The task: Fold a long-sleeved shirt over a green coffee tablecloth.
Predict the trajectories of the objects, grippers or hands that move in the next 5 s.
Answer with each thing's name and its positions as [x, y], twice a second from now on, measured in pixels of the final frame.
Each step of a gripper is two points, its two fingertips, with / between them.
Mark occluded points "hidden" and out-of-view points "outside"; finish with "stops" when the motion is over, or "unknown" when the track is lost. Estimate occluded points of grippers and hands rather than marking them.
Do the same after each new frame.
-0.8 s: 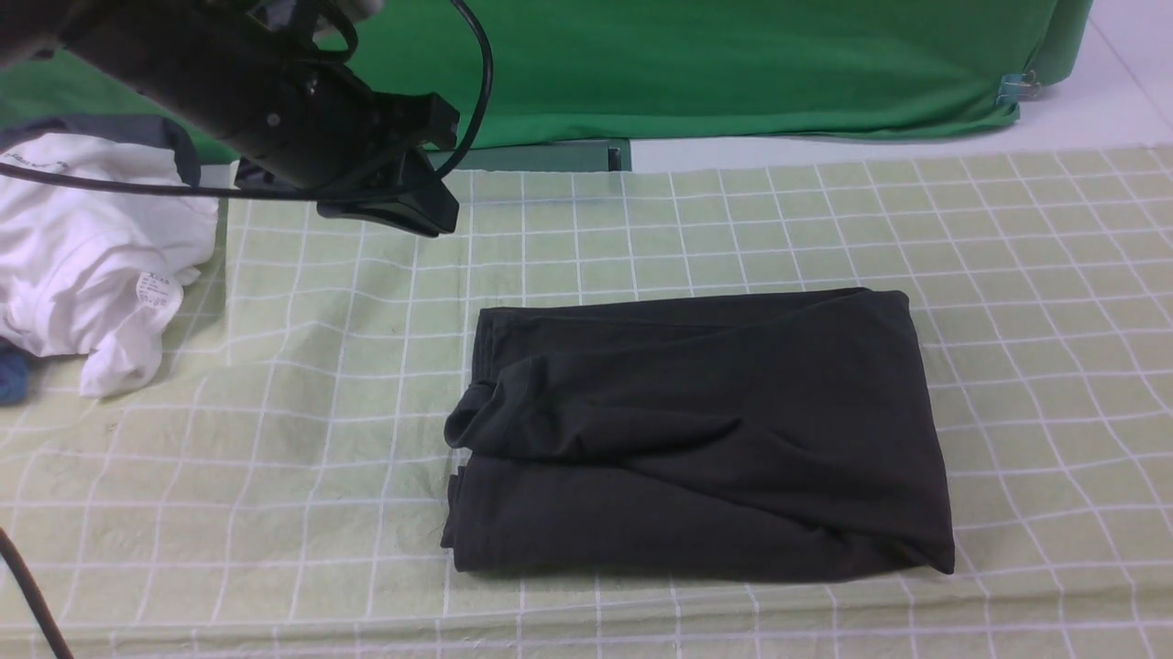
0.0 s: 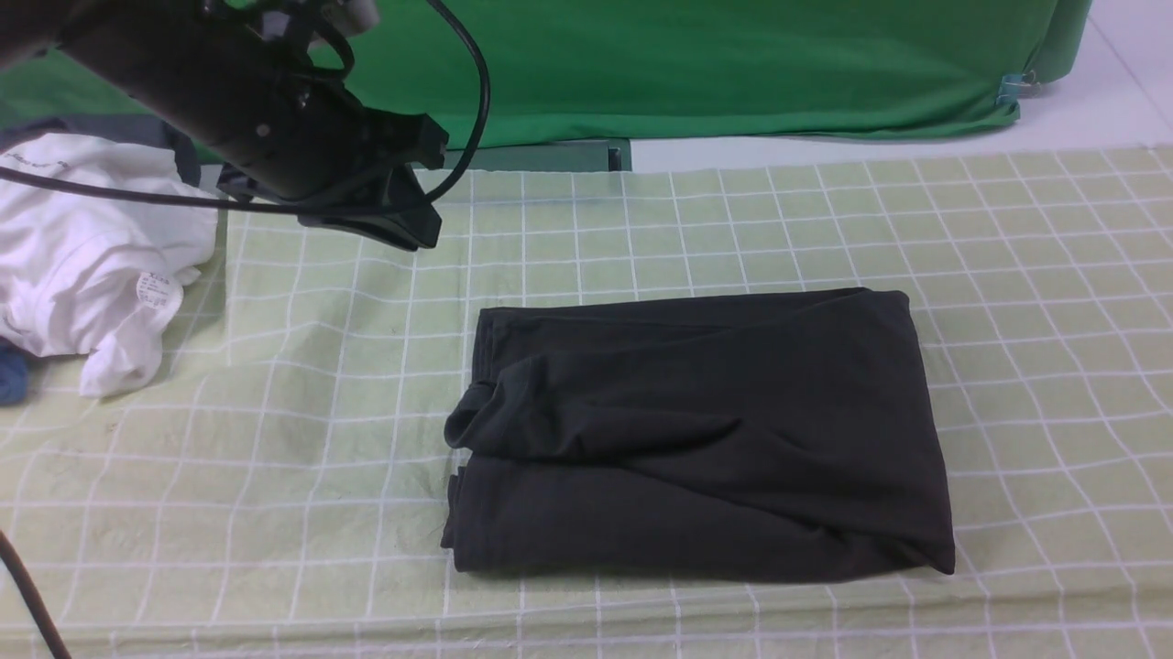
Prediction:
robot's left gripper: [419, 233]/[428, 232] [410, 217]/[421, 217] [394, 225]/[408, 225] [386, 239]/[401, 239] [258, 137]/[276, 140] [130, 70]/[153, 73] [129, 71]/[151, 74] [94, 54]/[118, 57] outside outside outside

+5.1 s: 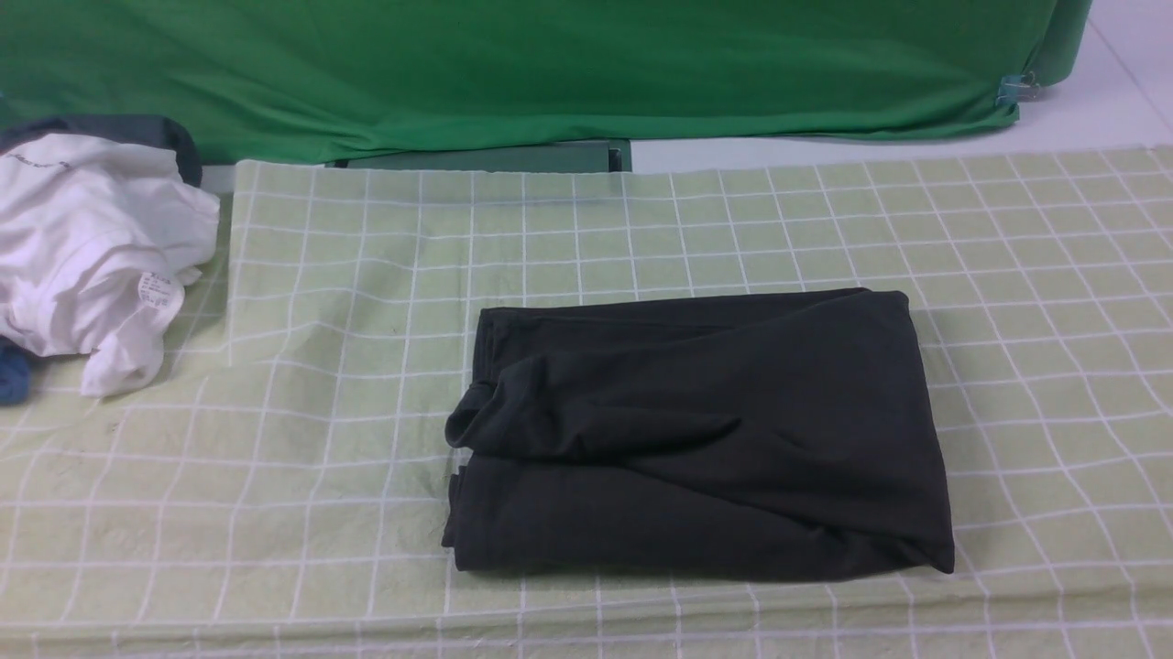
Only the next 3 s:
robot's left gripper: outside [35, 520]/[38, 520] [70, 556]/[73, 557] [52, 558]/[55, 558] stops

